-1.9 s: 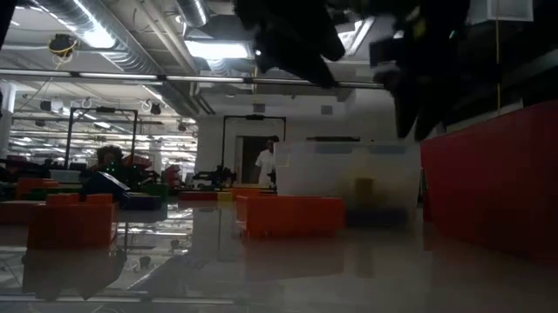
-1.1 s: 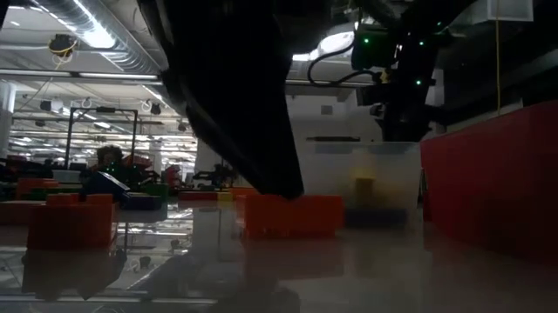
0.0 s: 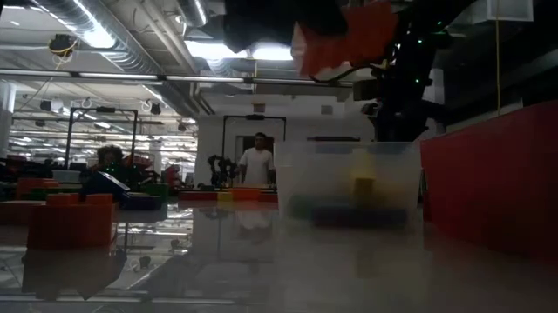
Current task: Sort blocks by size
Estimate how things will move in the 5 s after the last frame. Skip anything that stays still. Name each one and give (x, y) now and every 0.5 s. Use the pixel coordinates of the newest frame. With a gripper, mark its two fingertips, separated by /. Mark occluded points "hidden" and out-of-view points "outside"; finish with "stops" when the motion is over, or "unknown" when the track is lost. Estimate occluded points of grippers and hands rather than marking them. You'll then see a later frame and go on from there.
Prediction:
long orange curved block: (344, 40) (343, 61) (342, 82) (338, 107) (324, 146) (318, 169) (319, 182) stops
robot's left gripper: (333, 55)/(339, 43) (329, 101)/(338, 96) (318, 112)/(328, 109) (346, 97)/(361, 76) (309, 164)/(319, 158) (311, 164)/(322, 159) (322, 152)/(333, 145) (283, 92)/(289, 82) (245, 76)/(247, 64) (240, 71)/(243, 57) (240, 71)/(243, 58)
robot's right gripper: (390, 161)/(381, 157) (383, 178)/(377, 175) (385, 201)/(379, 197) (389, 202)/(383, 199) (389, 194)/(384, 191) (376, 168)/(368, 170) (354, 132)/(343, 133) (372, 159)/(370, 158) (383, 189)/(383, 186) (381, 191)/(380, 190) (391, 204)/(390, 202)

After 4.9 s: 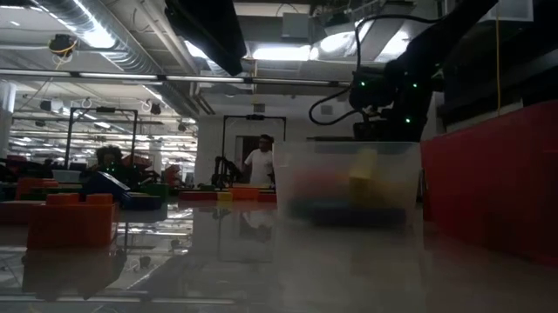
long dark green block: hidden hidden hidden (345, 110) (363, 143) (391, 179) stops
long yellow block: (362, 179) (362, 179) (362, 179) (362, 180) (361, 185) (355, 197) stops
small blue block: (106, 189) (106, 189) (106, 189) (106, 189) (106, 189) (106, 189) (106, 189) (102, 190) (162, 147) (314, 61) (425, 97)
small orange studded block: (72, 223) (72, 223) (72, 223) (72, 223) (72, 223) (72, 223) (72, 223) (63, 224) (50, 225) stops
robot's left gripper: (240, 71)/(243, 58) (240, 71)/(243, 58) (202, 52)/(203, 43) (166, 62)/(172, 55) (155, 73)/(178, 50) (99, 144)/(146, 132) (82, 196)/(135, 192) (97, 221)/(132, 222) (137, 200)/(151, 200) (376, 37)/(391, 16) (484, 90)/(506, 74)
robot's right gripper: (387, 199)/(387, 197) (391, 207)/(391, 206) (362, 157)/(362, 160) (358, 97)/(352, 105) (364, 107)/(353, 114) (361, 106)/(350, 113) (361, 106)/(350, 113) (373, 113)/(362, 119) (402, 82)/(389, 91) (443, 34)/(430, 47) (432, 60)/(428, 62)

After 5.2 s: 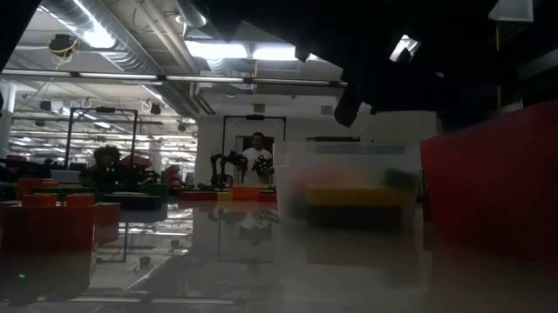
robot's left gripper: (485, 102)/(518, 80) (469, 96)/(510, 66) (428, 106)/(458, 85) (408, 127)/(434, 113) (403, 132)/(429, 118) (402, 133)/(428, 119) (386, 143)/(408, 132) (334, 62)/(345, 50) (277, 62)/(285, 50) (210, 24)/outside (144, 4)/outside
robot's right gripper: (428, 77)/(427, 75) (409, 124)/(410, 123) (400, 175)/(403, 173) (402, 194)/(404, 192) (397, 193)/(400, 193) (397, 194)/(400, 194) (398, 204)/(400, 205) (371, 151)/(372, 156) (354, 133)/(352, 139) (359, 131)/(353, 137) (350, 124)/(342, 133)

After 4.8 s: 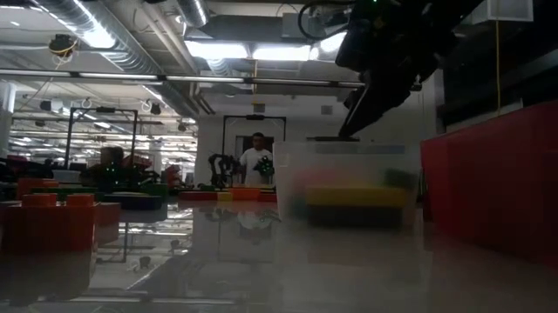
small orange studded block: (50, 225) (50, 225) (50, 225) (51, 225) (55, 227) (60, 228) (46, 231) (42, 231) (42, 231) (41, 231) (81, 214)
robot's left gripper: outside (128, 82)/(126, 54) (130, 118)/(134, 104) (112, 136)/(114, 114) (85, 192)/(77, 188) (107, 218)/(101, 221) (227, 167)/(229, 165) (69, 171)/(59, 135) (62, 186)/(54, 160) (38, 210)/(28, 200) (41, 256)/(39, 262)
robot's right gripper: (350, 124)/(342, 132) (352, 119)/(345, 131) (361, 124)/(353, 136) (375, 131)/(366, 143) (386, 60)/(374, 78) (425, 7)/(406, 31) outside/(453, 16) outside/(468, 14) outside/(485, 30) (545, 2)/(483, 36) (541, 9)/(482, 42)

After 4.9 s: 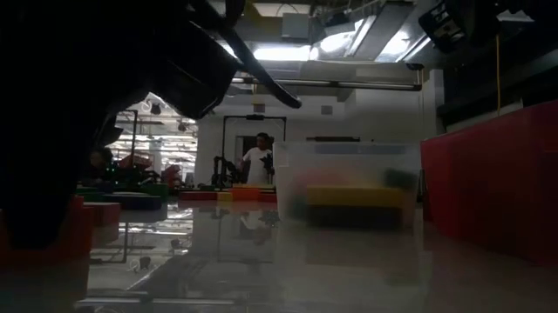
small orange studded block: (39, 232) (249, 141) (459, 50) hidden hidden hidden hidden hidden hidden hidden hidden
robot's left gripper: (34, 261)/(27, 270) (210, 210)/(225, 191) (463, 65)/(494, 22) (492, 61)/(527, 20) (125, 42)/outside outside outside outside outside (409, 25)/outside (515, 74)/(555, 38)
robot's right gripper: (546, 3)/(484, 37) (521, 60)/(480, 80) (484, 59)/(459, 75) (480, 49)/(455, 68) (488, 46)/(461, 66) (488, 46)/(460, 66) (487, 47)/(460, 66) (488, 46)/(460, 66) (488, 47)/(461, 66) stops

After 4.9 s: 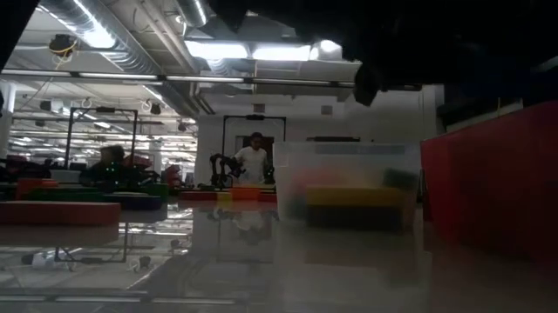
long red block: (56, 213) (56, 213) (56, 213) (55, 211) (88, 188) (257, 101) (336, 177) stops
robot's left gripper: (516, 62)/(552, 27) (389, 90)/(409, 40) (109, 147)/(86, 122) (81, 205)/(56, 209) (78, 223)/(71, 225) (277, 108)/(277, 104) (335, 115)/(341, 107) (167, 105)/(169, 102) (92, 134)/(102, 137) (89, 174)/(109, 177) (90, 188)/(112, 190)
robot's right gripper: (489, 50)/(462, 69) (491, 54)/(463, 72) (493, 60)/(465, 77) (493, 61)/(466, 78) (493, 61)/(466, 78) (490, 62)/(463, 79) (490, 63)/(464, 79) (492, 66)/(465, 82) stops

